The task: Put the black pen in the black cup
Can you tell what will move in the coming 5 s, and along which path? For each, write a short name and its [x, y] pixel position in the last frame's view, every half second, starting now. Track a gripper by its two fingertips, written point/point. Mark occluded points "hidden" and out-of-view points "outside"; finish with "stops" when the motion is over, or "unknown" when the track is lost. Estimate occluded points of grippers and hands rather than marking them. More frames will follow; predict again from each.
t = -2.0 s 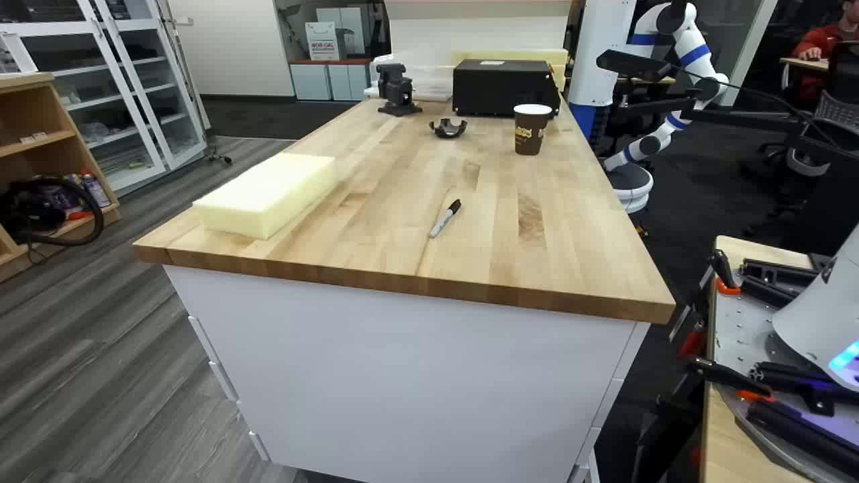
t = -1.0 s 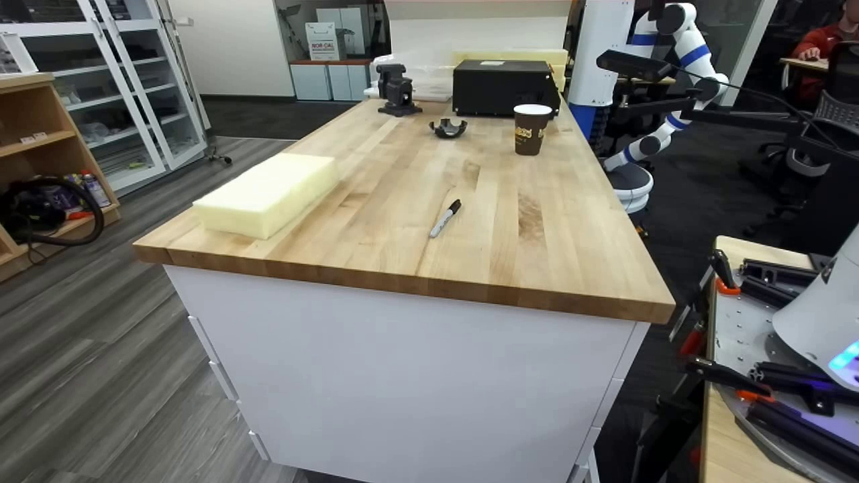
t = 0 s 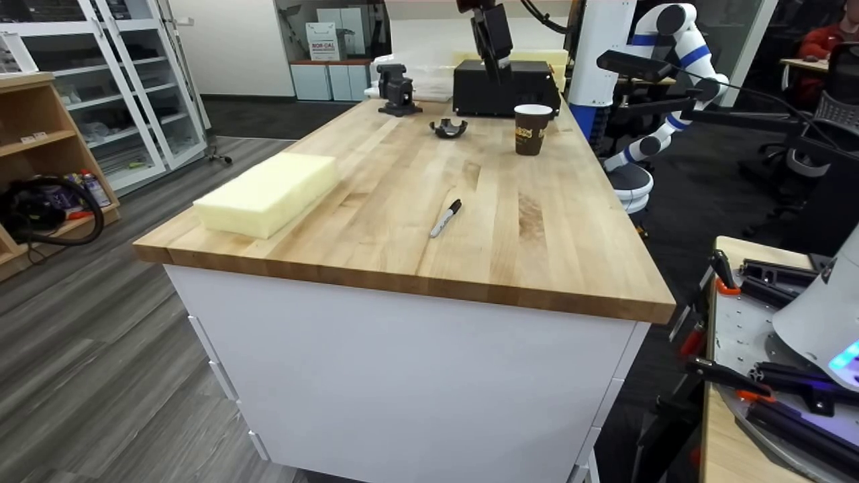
gripper: [495, 79]/[506, 84] [446, 78]/[470, 84] [443, 98]/[473, 100] [434, 121]/[471, 122] [433, 146]/[473, 147] [428, 163]/[469, 168] [439, 189]/[477, 198] [450, 197]/[482, 205] [455, 201]/[468, 204] [453, 200]/[457, 202] [452, 203]/[456, 204]

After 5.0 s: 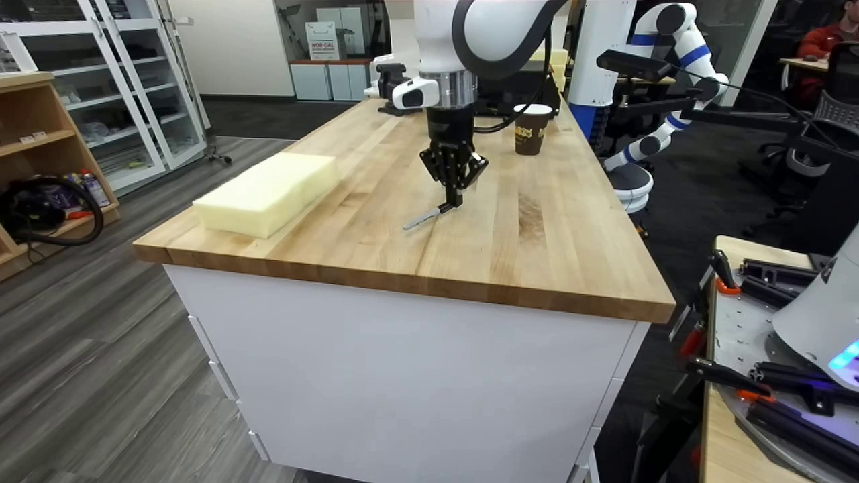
marker pen with black cap: [431, 215] [457, 192] [489, 156] [507, 137] [513, 110] [518, 83] [522, 81] [524, 86] [527, 91] [551, 74] [574, 72]
gripper: [452, 203]/[456, 204] [481, 180]/[486, 180] [519, 144]/[524, 144] [540, 127]/[544, 126] [550, 101]/[553, 101] [560, 80]/[562, 80] [560, 78]/[563, 78] [560, 88]/[561, 88] [563, 92]/[562, 93] [581, 74]/[578, 75] [605, 70]/[602, 71]

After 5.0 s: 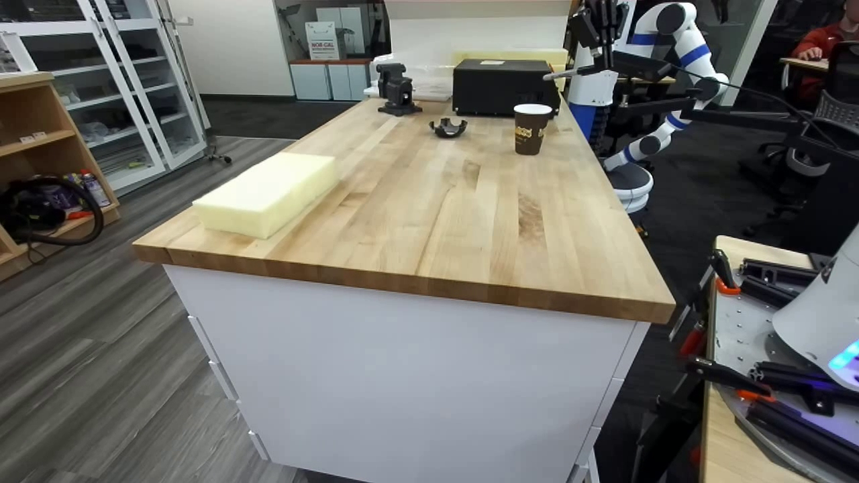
marker pen with black cap: [574, 72] [582, 64] [576, 70] [570, 77] [565, 82] [565, 85] [560, 89] [551, 101] [542, 117] [538, 123] [538, 123]
gripper: [605, 70]/[602, 71] [615, 59]/[612, 60] [609, 71]/[606, 72] [597, 80]/[594, 81] [593, 78]/[590, 79] [592, 81]/[589, 81] [587, 84]/[585, 84] [578, 93]/[575, 94] [577, 90]/[565, 93] [560, 56]/[543, 65] [552, 50]/[536, 61]

